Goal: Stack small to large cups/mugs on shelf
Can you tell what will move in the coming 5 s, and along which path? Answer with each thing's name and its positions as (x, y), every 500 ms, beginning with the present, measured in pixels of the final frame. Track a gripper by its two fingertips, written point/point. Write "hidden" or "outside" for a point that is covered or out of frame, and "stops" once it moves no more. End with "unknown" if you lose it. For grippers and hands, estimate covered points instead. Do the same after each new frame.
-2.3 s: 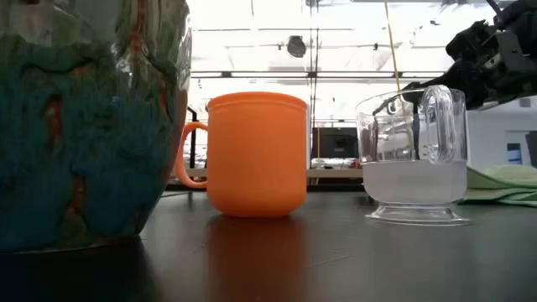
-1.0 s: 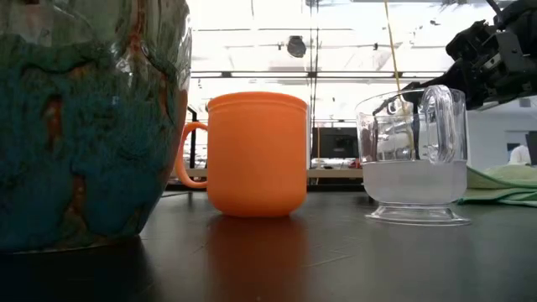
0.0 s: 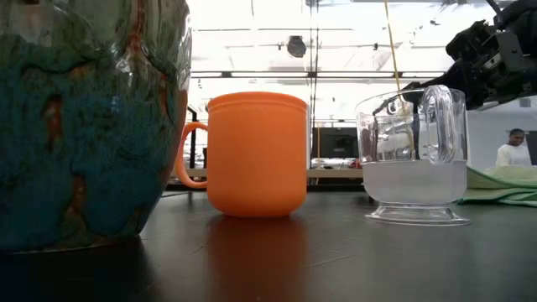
right gripper: (401, 91)/(415, 122) (401, 91)/(415, 122) (402, 78)/(419, 112) (404, 58)/(426, 96) (399, 40)/(421, 76) (383, 23)/(401, 53) (367, 7)/(381, 29) (357, 1)/(372, 23) (350, 3)/(372, 28) (366, 49)/(364, 52) (385, 81)/(362, 74)

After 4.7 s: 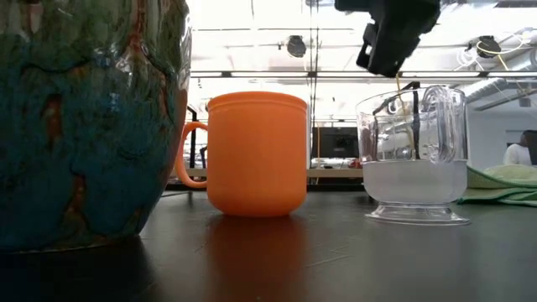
clear footed mug with handle: (413, 155) (413, 155) (413, 155) (413, 155) (413, 155) (411, 155) (410, 138) (388, 66) (400, 12) (420, 5) (417, 12)
right gripper: (379, 74)/(360, 65) (388, 86)/(363, 80) (387, 96)/(367, 83) (386, 112)/(362, 92) (390, 146)/(368, 123) (387, 152)/(374, 136) (387, 148)/(377, 137) (373, 79)/(365, 71) (388, 24)/(382, 20) (409, 7)/(407, 10) (407, 17)/(409, 25)

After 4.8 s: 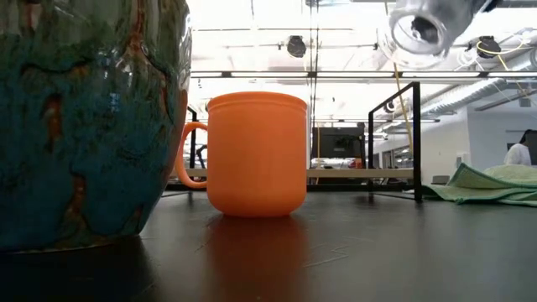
clear footed mug with handle: (433, 13) (392, 10) (352, 8) (312, 30) (276, 62) (257, 75) hidden hidden hidden hidden hidden
right gripper: (422, 18)/(424, 26) (384, 16)/(387, 23) (347, 14)/(350, 20) (310, 34)/(314, 39) (277, 63)/(280, 67) (256, 90)/(260, 93) (255, 121)/(258, 122) (261, 130)/(264, 132) (261, 136)/(265, 138) (258, 140)/(263, 140) (250, 134)/(261, 132)

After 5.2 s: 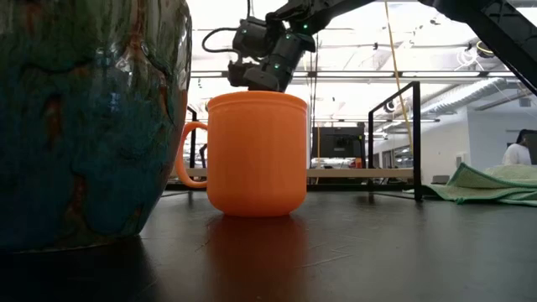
right gripper: (245, 130)/(259, 127) (257, 97)/(282, 90) (268, 54)/(301, 45) (301, 3)/(330, 13) (355, 14)/(390, 44) (393, 5)/(409, 54) (408, 4)/(416, 59) (408, 4)/(416, 59) (409, 2)/(415, 55) (412, 5)/(416, 57) (416, 16)/(418, 66)
left gripper: outside outside outside outside outside outside outside (229, 7)/(194, 44) (257, 49)/(217, 70) (259, 94)/(230, 98) (250, 114)/(232, 111)

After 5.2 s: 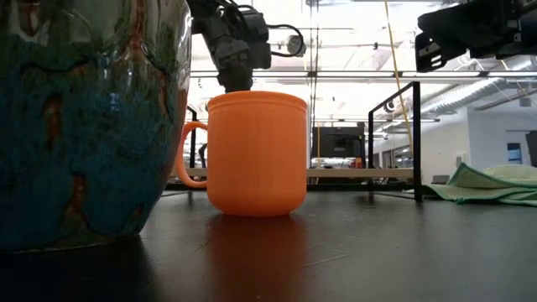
left gripper: (245, 119)/(232, 115) (250, 118)/(236, 115) (250, 120)/(236, 116) (244, 125)/(232, 121) (243, 132)/(233, 128) (243, 140)/(235, 135) (240, 140)/(236, 137) (234, 141)/(231, 138) (229, 133)/(226, 131) (219, 131)/(216, 129) (209, 129)/(206, 126)

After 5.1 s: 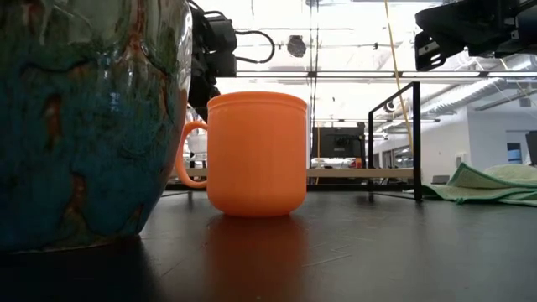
clear footed mug with handle: (206, 133) (204, 138) (202, 142) stops
left gripper: (207, 128)/(204, 126) (205, 134)/(202, 132) (203, 140)/(199, 137) (205, 137)/(200, 130) (215, 99)/(215, 82) (229, 40)/(238, 12) (206, 44)/(207, 18) outside outside outside outside

